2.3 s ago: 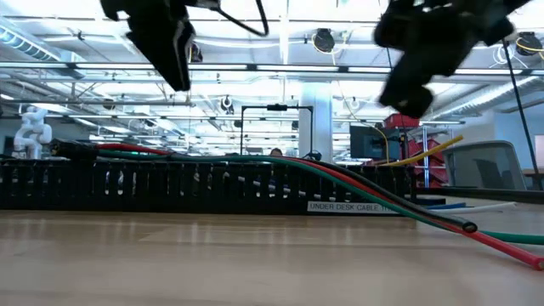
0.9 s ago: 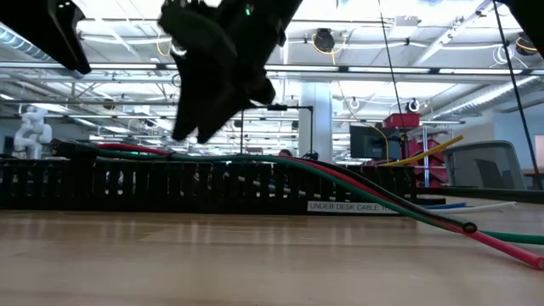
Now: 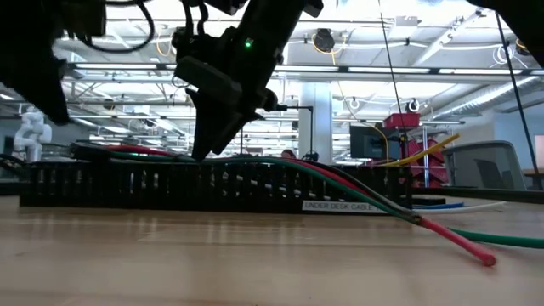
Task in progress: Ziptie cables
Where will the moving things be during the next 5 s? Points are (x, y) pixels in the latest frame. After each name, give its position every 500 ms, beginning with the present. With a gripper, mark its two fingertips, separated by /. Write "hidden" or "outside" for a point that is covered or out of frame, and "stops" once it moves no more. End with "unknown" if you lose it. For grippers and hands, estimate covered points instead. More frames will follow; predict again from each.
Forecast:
multicolored cable bundle: (293, 171) (295, 171) (293, 172) (293, 167) (298, 172) (298, 172) (294, 169) (295, 167) (301, 165) (313, 166) (327, 167)
black slotted cable tray: (216, 187) (220, 187) (218, 186) (218, 178) (212, 186) (205, 186) (207, 186) (210, 186) (217, 186) (223, 187) (230, 187)
robot's left gripper: (65, 121)/(62, 109) (92, 167)/(99, 167) (94, 176)/(96, 177) (102, 160)/(104, 160) (99, 161)/(104, 160) (85, 165)/(86, 164) (108, 136)/(110, 135) (111, 133)/(113, 133) (135, 111)/(137, 109) (133, 79)/(134, 77) (141, 51)/(141, 50)
robot's right gripper: (199, 154)/(217, 150) (201, 154)/(218, 150) (199, 154)/(216, 150) (191, 149)/(211, 148) (191, 149)/(211, 148) (192, 150)/(211, 147) (188, 149)/(207, 148) (203, 148)/(219, 144) (221, 151)/(222, 150) (229, 149)/(230, 149) (255, 159)/(258, 157)

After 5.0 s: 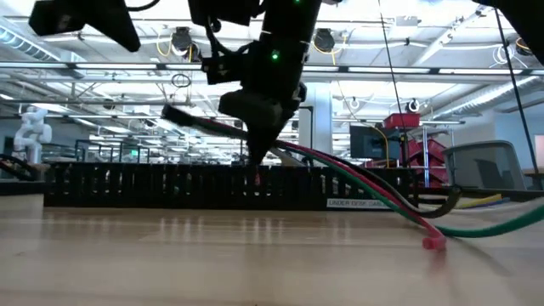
multicolored cable bundle: (327, 167) (314, 165) (293, 164) (284, 164) (277, 163) (272, 162) (267, 161) stops
black slotted cable tray: (230, 187) (219, 186) (201, 186) (193, 186) (187, 185) stops
robot's left gripper: (141, 51)/(141, 50) (134, 97)/(140, 93) (95, 53)/(112, 35) (101, 95)/(118, 77) (96, 113)/(112, 98) (20, 166)/(19, 159) (74, 134)/(86, 126) (77, 126)/(94, 120) (90, 90)/(104, 74) (95, 105)/(109, 82) (107, 65)/(118, 37)
robot's right gripper: (255, 159)/(258, 157) (234, 155)/(237, 153) (219, 150)/(223, 149) (205, 146)/(209, 146) (197, 141)/(201, 141) (193, 137)/(197, 137) stops

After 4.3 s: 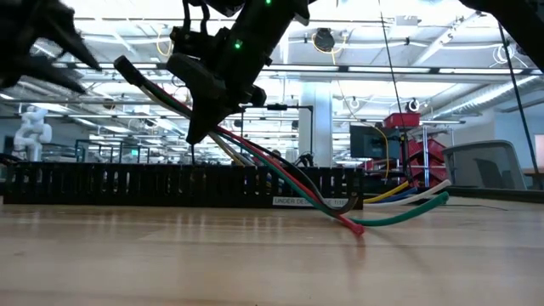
multicolored cable bundle: (266, 161) (266, 161) (265, 161) (264, 160) (264, 160) (264, 159) (263, 159) (260, 159) (254, 158) stops
robot's left gripper: (87, 92)/(101, 72) (101, 93)/(114, 68) (116, 66)/(126, 39) (119, 77)/(131, 51) (129, 76)/(136, 61) (134, 70)/(140, 55) (137, 73)/(146, 52) (144, 89)/(155, 66) (146, 77)/(156, 55) (152, 92)/(163, 71) (154, 91)/(164, 71)

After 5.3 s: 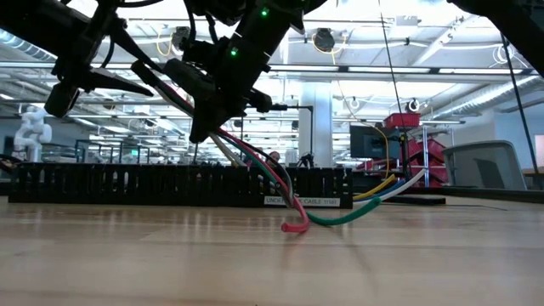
multicolored cable bundle: (251, 156) (250, 156) (248, 156) (248, 156) (244, 150) (235, 135) (226, 120) (220, 109) (218, 104) (210, 97) (202, 89)
robot's left gripper: (154, 91)/(164, 72) (156, 87)/(160, 80) (156, 87)/(160, 80) (157, 86)/(160, 80) (160, 77)/(163, 70) (168, 33)/(170, 26) (171, 4)/outside outside outside outside outside
robot's right gripper: (195, 137)/(200, 137) (196, 137)/(201, 138) (195, 138)/(200, 139) (188, 138)/(199, 139) (184, 138)/(204, 140) (194, 134)/(212, 135) (198, 132)/(211, 132) (201, 132)/(212, 132) (204, 131)/(214, 131) (207, 137)/(217, 136) (191, 137)/(211, 138)

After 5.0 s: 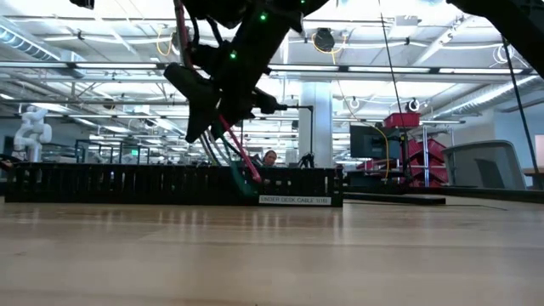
multicolored cable bundle: (202, 89) (203, 89) (202, 88) (198, 87) (198, 87) (204, 85) (213, 83) (217, 81) (221, 80) (227, 80) (239, 76)
robot's right gripper: (191, 137)/(211, 138) (217, 133)/(238, 131) (267, 130)/(271, 124) (179, 50)/(211, 70) (177, 74)/(211, 88) (191, 93)/(223, 102) (207, 107)/(230, 111) (212, 108)/(234, 112) (214, 110)/(235, 114) (223, 117)/(239, 118) (233, 104)/(251, 106)

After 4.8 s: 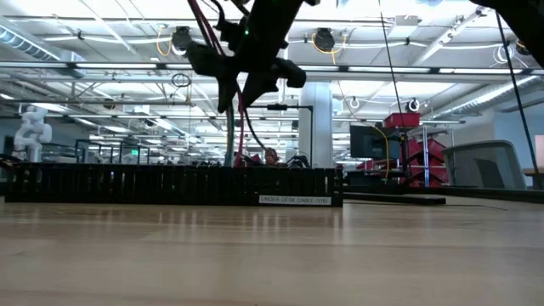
multicolored cable bundle: (231, 80) (251, 71) (252, 65) (241, 59) (228, 62) (214, 78) (215, 82) (220, 83) (227, 82) (225, 83) (223, 83)
robot's right gripper: (224, 109)/(241, 110) (256, 108)/(273, 107) (280, 81)/(296, 80) (286, 76)/(303, 76) (227, 58)/(245, 65) (194, 41)/(213, 54) (195, 59)/(213, 68) (211, 78)/(229, 82) (211, 49)/(229, 54) (195, 42)/(226, 54) (205, 54)/(245, 61)

